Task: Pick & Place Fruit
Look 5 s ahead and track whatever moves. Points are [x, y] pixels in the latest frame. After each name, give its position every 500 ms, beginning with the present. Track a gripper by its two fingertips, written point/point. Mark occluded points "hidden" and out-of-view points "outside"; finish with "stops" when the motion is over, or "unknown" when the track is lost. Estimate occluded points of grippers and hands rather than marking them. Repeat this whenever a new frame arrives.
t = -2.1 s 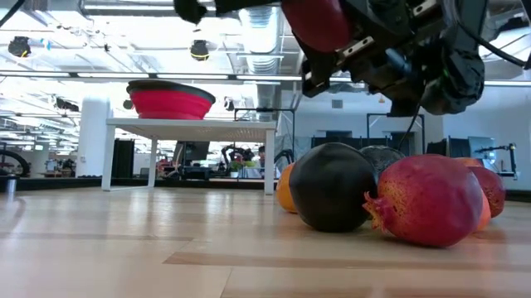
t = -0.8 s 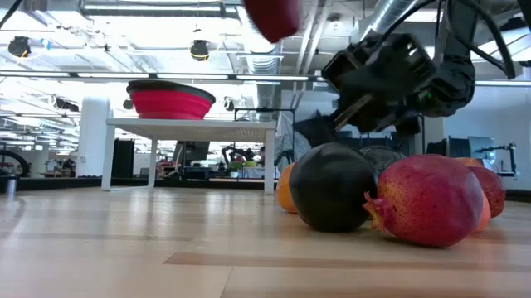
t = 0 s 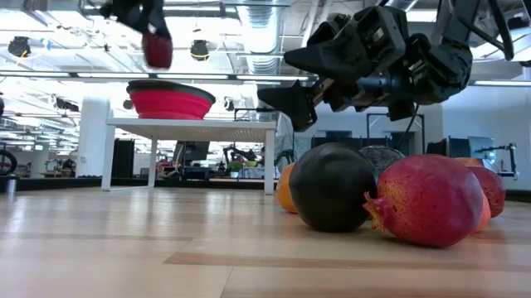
dark red oblong fruit: [158, 50] [150, 79] hidden hidden hidden hidden hidden hidden hidden hidden hidden
red apple: [465, 180] [465, 180] [465, 180] [465, 180] [465, 180] [463, 180] [438, 155] [381, 96] [323, 36] [289, 1] hidden
robot's left gripper: [155, 43]/[168, 41] [152, 82]/[167, 86] [154, 86]/[172, 90] [182, 33]/[192, 19] [245, 49]/[248, 27] [291, 107]/[303, 89] [292, 108]/[305, 90] [293, 71]/[305, 47] outside outside outside
robot's right gripper: [283, 58]/[258, 94] [284, 62]/[259, 97] [281, 64]/[258, 98] [279, 72]/[269, 98] [419, 99]/[392, 112] [469, 168]/[433, 174] [436, 202]/[411, 199] [310, 95]/[310, 108] outside/[269, 15] outside outside

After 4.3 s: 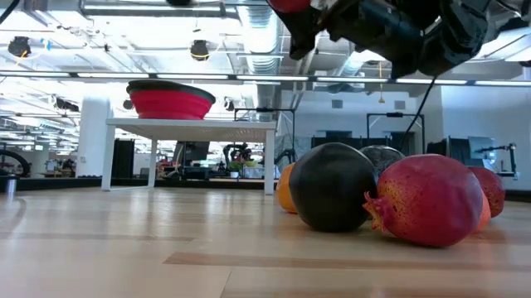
red apple: [289, 1] hidden hidden hidden hidden hidden hidden hidden hidden [241, 10] [196, 33]
robot's left gripper: outside outside outside outside outside outside outside outside outside [248, 2]/outside [177, 70]/[190, 49]
robot's right gripper: outside outside outside outside outside outside outside outside outside/[269, 17] [314, 77]/[303, 107] [320, 72]/[307, 98]

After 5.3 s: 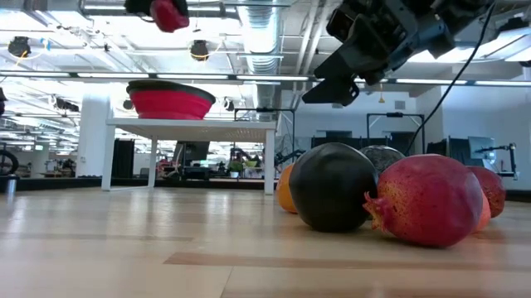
orange mango: [301, 188] [301, 188] [301, 188] [301, 188] [301, 188] [298, 187] [285, 185] [271, 183] [251, 184] [239, 184] [231, 184]
robot's left gripper: [173, 34]/[185, 19] [182, 93]/[195, 90] [183, 89]/[198, 83] [210, 18]/outside [267, 11]/outside [309, 145]/[321, 133] [311, 167]/[327, 155] [258, 149]/[270, 145] [244, 161]/[264, 148] [241, 171]/[260, 165] [249, 124]/[238, 118]
robot's right gripper: [315, 74]/[304, 99] [310, 69]/[299, 95] [309, 68]/[299, 94] [293, 87]/[292, 104] [358, 97]/[361, 113] [363, 89]/[366, 107] stops

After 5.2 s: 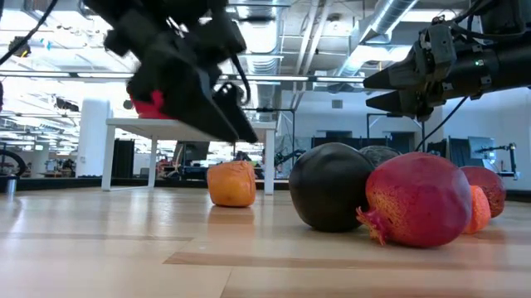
orange mango: [231, 184] [227, 182] [218, 182] [194, 182] [181, 181] [180, 155] [186, 89] [161, 101] [123, 164] [120, 179] [125, 179]
robot's left gripper: [254, 143]/[235, 143] [256, 173]/[233, 183] [248, 179]/[225, 189] [223, 192]/[196, 205] [198, 165]/[178, 172] [175, 186]/[160, 195] [184, 128]/[178, 120] [167, 32]/[178, 31] [170, 50]/[177, 49] [190, 57]/[187, 53] [150, 150]/[135, 147]

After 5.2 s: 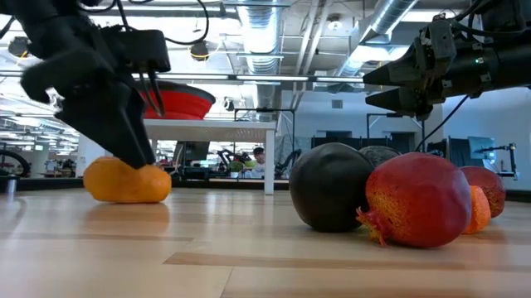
orange mango: [127, 180] [127, 180] [120, 180] [176, 115] hidden [144, 2] hidden hidden hidden hidden [155, 70]
robot's left gripper: [149, 167]/[140, 171] [162, 131]/[161, 124] [127, 178]/[127, 182] [164, 157]/[170, 149] outside [149, 3]/[165, 11] outside/[162, 3] outside [181, 4]/outside [159, 61]/[151, 66] [159, 69]/[148, 76]

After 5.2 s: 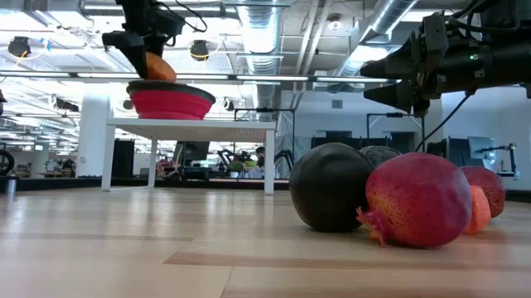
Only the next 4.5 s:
dark red pomegranate: [477, 193] [477, 193] [477, 193] [477, 193] [477, 193] [477, 193] [477, 193] [453, 161] [388, 45] [346, 27]
robot's left gripper: [157, 71]/[145, 77] [154, 77]/[140, 85] [150, 66]/[138, 75] [148, 60]/[142, 63] [215, 34]/[211, 26] [267, 72]/[264, 64] [278, 100]/[279, 94] [285, 75]/[286, 69] outside outside/[347, 13]
robot's right gripper: [359, 74]/[363, 96] [359, 74]/[363, 96] [359, 74]/[363, 96] [359, 74]/[363, 96] [369, 67]/[363, 88] [484, 135]/[421, 140] [508, 211]/[432, 193] [456, 184]/[420, 183] [384, 22]/[361, 41] [331, 9]/[314, 31]

